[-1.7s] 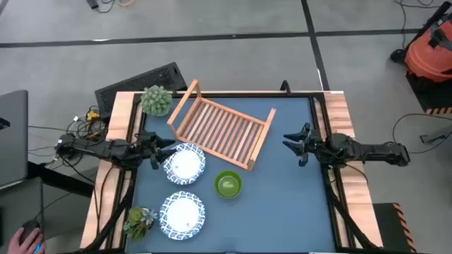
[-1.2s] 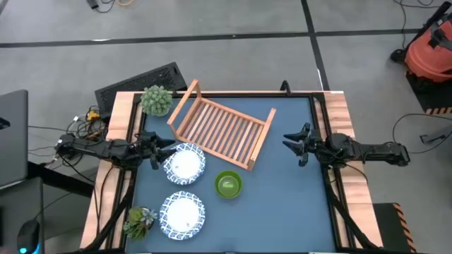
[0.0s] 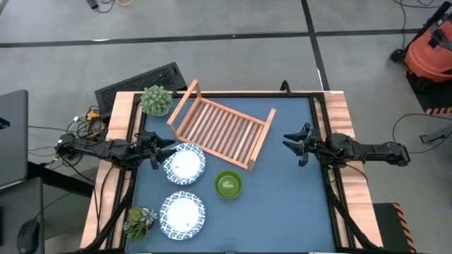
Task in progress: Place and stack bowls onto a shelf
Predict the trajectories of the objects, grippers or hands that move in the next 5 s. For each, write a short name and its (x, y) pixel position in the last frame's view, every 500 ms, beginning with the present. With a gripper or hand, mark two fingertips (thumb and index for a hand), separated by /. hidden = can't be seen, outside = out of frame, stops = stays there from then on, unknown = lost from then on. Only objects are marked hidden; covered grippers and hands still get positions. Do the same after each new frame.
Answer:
robot's left gripper: (176, 142)/(177, 151) (177, 143)/(177, 152) (174, 137)/(175, 142) (165, 127)/(160, 132) (186, 151)/(189, 159) (208, 155)/(212, 167) (222, 160)/(227, 171) (222, 160)/(227, 172) (221, 164)/(224, 171) (222, 167)/(223, 170) (224, 168)/(224, 168)

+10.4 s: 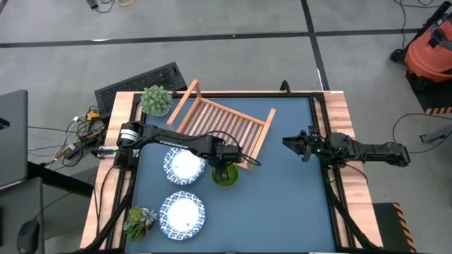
green bowl: (225, 174) (225, 174) (225, 174) (225, 175) (223, 177) (229, 173) (229, 173) (227, 166) (222, 131) (220, 111) (210, 129)
robot's left gripper: (221, 160)/(222, 165) (222, 161)/(222, 163) (221, 160)/(221, 163) (221, 162)/(221, 162) (221, 163)/(221, 163) (226, 160)/(226, 160) (224, 161)/(224, 161) (222, 155)/(222, 155) (213, 121)/(213, 121) (213, 107)/(213, 107) (210, 117)/(210, 117)

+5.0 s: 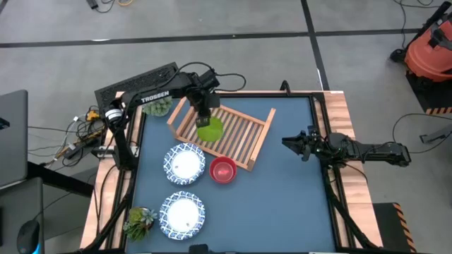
green bowl: (210, 129) (198, 124) stops
human hand: outside (163, 253)/(168, 249) (169, 250)/(177, 243) (170, 249)/(180, 243) outside outside outside outside outside outside outside
robot's left gripper: (210, 117)/(210, 117) (202, 113)/(202, 113) (202, 114)/(202, 114) (203, 113)/(202, 114) (217, 114)/(216, 119) (225, 148)/(224, 154) (225, 153)/(224, 159) (222, 155)/(221, 161) stops

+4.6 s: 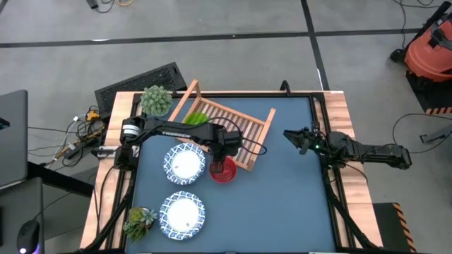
red bowl: (223, 170) (222, 170) (221, 171) (220, 171) (218, 172) (221, 171) (223, 171) (225, 171) (217, 147) (199, 124) (195, 122)
robot's left gripper: (222, 156)/(222, 158) (222, 157)/(222, 157) (223, 156)/(222, 161) (222, 158)/(222, 159) (219, 158)/(219, 158) (222, 158)/(222, 158) (225, 161)/(225, 161) (226, 159)/(226, 159) (217, 131)/(217, 131) (196, 110)/(196, 110) (192, 112)/(192, 112)

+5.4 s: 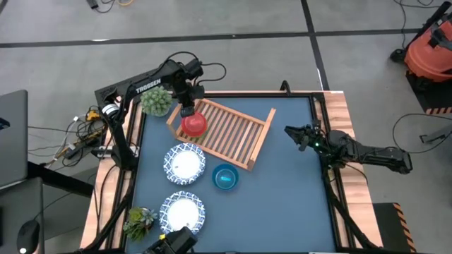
robot's left gripper: (193, 112)/(193, 112) (195, 108)/(196, 113) (214, 137)/(213, 142) (225, 156)/(225, 161) (225, 159)/(225, 163) (224, 159)/(224, 164) (226, 162)/(226, 166) (225, 163)/(225, 165) (224, 165)/(224, 165) (226, 163)/(226, 163) (228, 161)/(228, 161)

